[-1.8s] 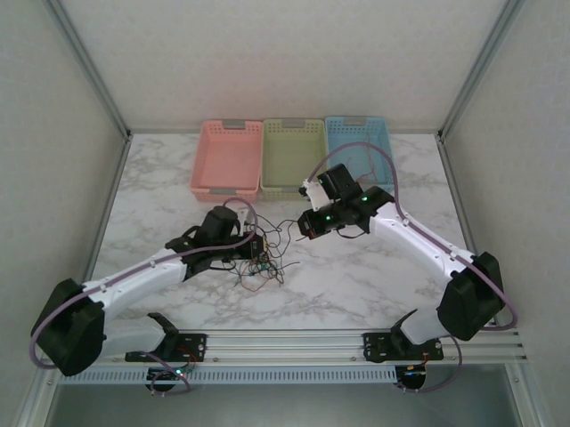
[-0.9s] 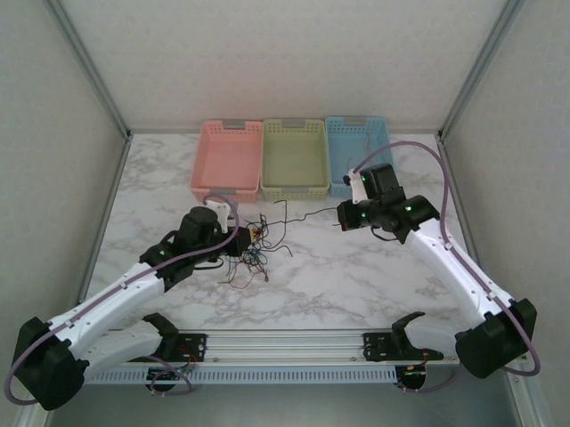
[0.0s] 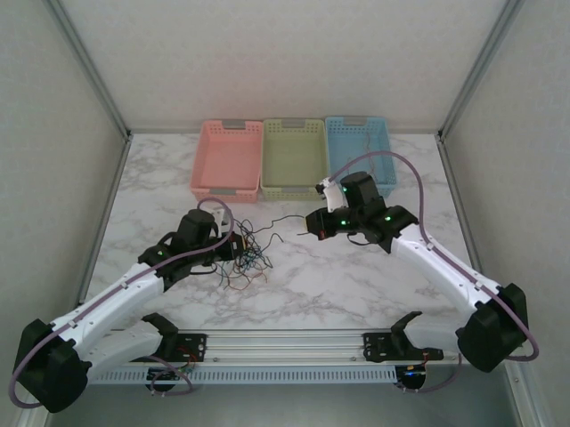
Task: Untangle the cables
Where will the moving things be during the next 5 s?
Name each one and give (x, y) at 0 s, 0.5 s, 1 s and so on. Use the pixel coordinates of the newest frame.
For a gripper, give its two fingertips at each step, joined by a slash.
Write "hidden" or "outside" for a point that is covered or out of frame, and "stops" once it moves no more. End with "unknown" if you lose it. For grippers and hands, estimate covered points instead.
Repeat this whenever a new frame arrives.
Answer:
black cable: (264, 237) (259, 240) (254, 243) (248, 246) (249, 244) (264, 230) (287, 224) (315, 219) (340, 194) (364, 165) (372, 134)
robot's left gripper: (239, 238)/(239, 238) (239, 239)/(239, 239) (239, 239)/(239, 239) (239, 239)/(239, 239) (235, 239)/(236, 239) (224, 238)/(225, 238) (222, 238)/(223, 238) stops
robot's right gripper: (302, 222)/(303, 222) (300, 211)/(315, 209) (267, 231)/(279, 224) (251, 248)/(263, 242) (254, 238)/(254, 237) (291, 221)/(291, 220) (330, 204)/(331, 204) (375, 197)/(375, 197) (395, 191)/(396, 192) (381, 166)/(382, 166) (390, 120)/(391, 120)

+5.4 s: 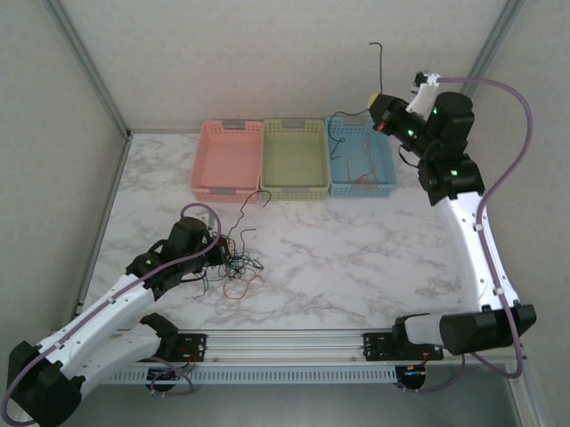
black cable: (358, 108) (314, 118) (296, 157) (290, 166) (291, 168) stops
robot's left gripper: (221, 241)/(222, 241) (221, 241)/(222, 241) (221, 242)/(222, 242) (221, 244)/(221, 243) (221, 243)/(222, 243) (222, 243)/(223, 243) (225, 242)/(225, 242) (232, 239)/(232, 238) stops
robot's right gripper: (370, 97)/(370, 97) (326, 103)/(326, 103) (303, 147)/(303, 147) (289, 164)/(290, 164) (283, 162)/(296, 163) (293, 141)/(306, 142) (303, 193)/(316, 192) (276, 232)/(290, 227) (243, 217)/(258, 217) (246, 215)/(252, 215) (252, 214)/(252, 214)

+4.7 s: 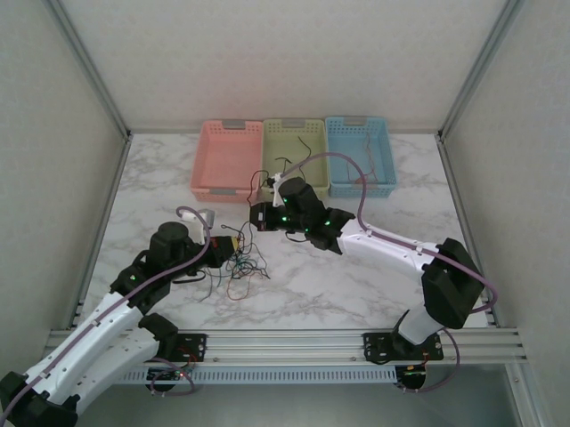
thin black cable: (245, 262) (245, 260) (244, 255) (244, 255) (243, 256) (243, 257) (242, 257) (246, 254) (270, 240) (314, 220) (348, 206)
black cable: (252, 269) (251, 267) (251, 262) (251, 262) (250, 264) (250, 266) (249, 268) (250, 268) (263, 263) (278, 258) (271, 265)
teal cable: (242, 265) (243, 262) (244, 258) (244, 258) (243, 258) (243, 259) (242, 259) (245, 259) (259, 255) (275, 245) (273, 236)
tangle of multicoloured cables: (238, 255) (239, 253) (238, 249) (238, 249) (237, 248) (237, 247) (237, 246) (236, 247) (231, 246) (224, 246) (219, 249)
robot's left gripper: (231, 236)/(231, 236) (231, 235)/(232, 235) (230, 236)/(231, 236) (230, 234)/(231, 234) (231, 229)/(232, 229) (230, 229)/(230, 229) (230, 229)/(230, 229) (228, 229)/(229, 229) (217, 233)/(218, 233) (209, 234)/(209, 234) (203, 236)/(204, 236)
robot's right gripper: (247, 214)/(248, 214) (259, 211)/(259, 211) (294, 191)/(294, 191) (277, 217)/(289, 212) (259, 247)/(270, 242) (249, 254)/(258, 249) (249, 251)/(259, 244) (252, 255)/(253, 255) (310, 210)/(310, 210) (356, 199)/(356, 199) (364, 194)/(364, 194)

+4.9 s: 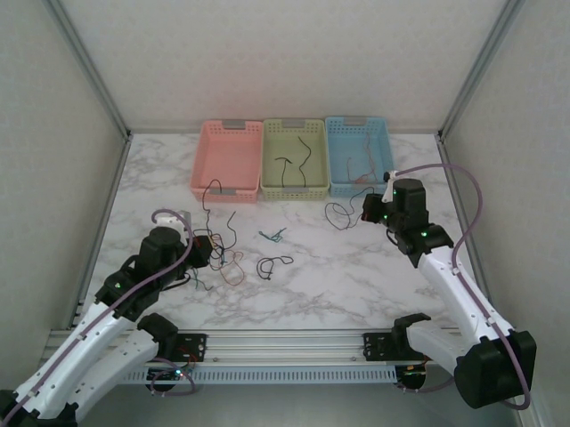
thin black cable: (346, 211) (354, 188) (337, 130) (318, 143) (299, 156) (293, 172) (297, 160) stops
tangle of multicoloured cables: (219, 249) (220, 250) (221, 251) (221, 251) (222, 252) (222, 252) (223, 254) (225, 257) stops
robot's left gripper: (203, 236)/(204, 236) (205, 236)/(205, 236) (207, 237)/(208, 236) (209, 236)/(210, 236) (209, 236)/(209, 236) (209, 237)/(210, 237) (210, 239)/(211, 239) (214, 246)/(215, 246) stops
robot's right gripper: (366, 197)/(366, 197) (363, 158)/(364, 158) (351, 103)/(351, 103) (322, 84)/(322, 84) (306, 105)/(306, 105) (280, 162)/(291, 162) (287, 185)/(298, 183) (289, 248)/(300, 246) (281, 257)/(291, 255) (281, 259)/(290, 257) (283, 261)/(287, 260)

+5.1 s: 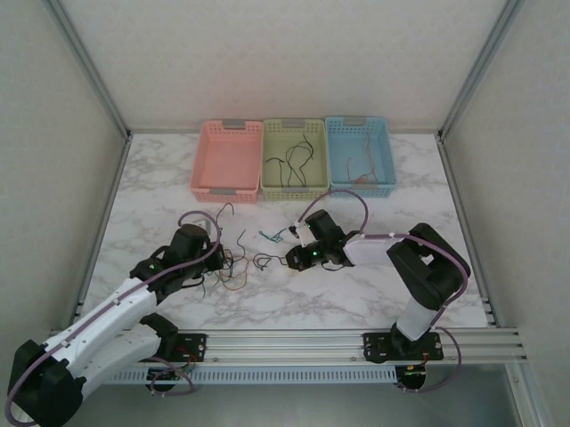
black cable: (269, 261) (277, 241) (284, 221) (281, 214) (276, 210) (270, 206) (268, 207) (267, 208) (267, 210) (270, 212) (275, 214)
robot's left gripper: (216, 248)/(217, 248) (213, 248)/(219, 246) (217, 247)/(225, 245) (231, 224)/(241, 224) (242, 220)/(248, 220) (246, 210)/(250, 210) (251, 207)/(254, 206) (253, 207)/(254, 207) (253, 210)/(254, 210) (247, 211)/(248, 211) (230, 225)/(230, 225)
robot's right gripper: (284, 262)/(286, 261) (295, 254)/(295, 254) (307, 228)/(308, 228) (295, 214)/(295, 214) (291, 208)/(292, 208) (291, 214)/(291, 214) (290, 214)/(291, 214) (285, 219)/(286, 218) (286, 223)/(286, 223) (293, 222)/(293, 221) (317, 212)/(317, 212)

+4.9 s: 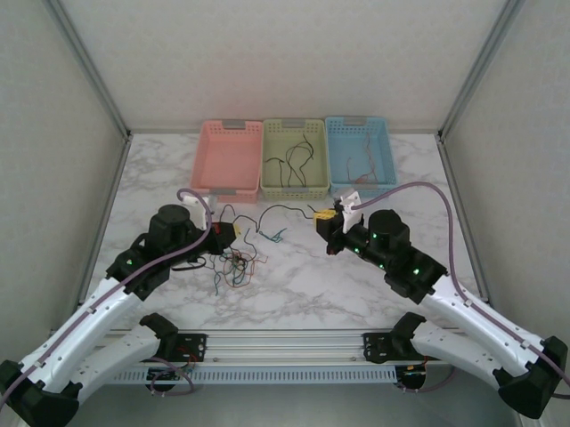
black cable: (273, 214) (284, 207) (296, 178) (300, 153) (294, 139) (291, 148) (296, 145) stops
teal cable: (273, 236) (273, 236) (273, 236) (273, 236) (273, 236) (273, 236) (273, 236) (273, 236) (274, 236) (274, 228) (262, 195)
robot's left gripper: (232, 223)/(232, 223) (229, 226)/(229, 226) (213, 228)/(235, 225) (205, 232)/(228, 229) (202, 234)/(226, 231) (202, 240)/(226, 235) (200, 248)/(225, 241) (199, 255)/(224, 248) (201, 255)/(225, 248) (202, 253)/(225, 246) (220, 234)/(239, 229)
robot's right gripper: (313, 214)/(313, 214) (327, 204)/(327, 203) (333, 179)/(334, 179) (330, 145)/(330, 145) (316, 132)/(316, 132) (304, 146)/(314, 150) (300, 167)/(312, 168) (269, 233)/(282, 227) (266, 243)/(277, 236) (274, 238)/(274, 238) (266, 199)/(266, 199)

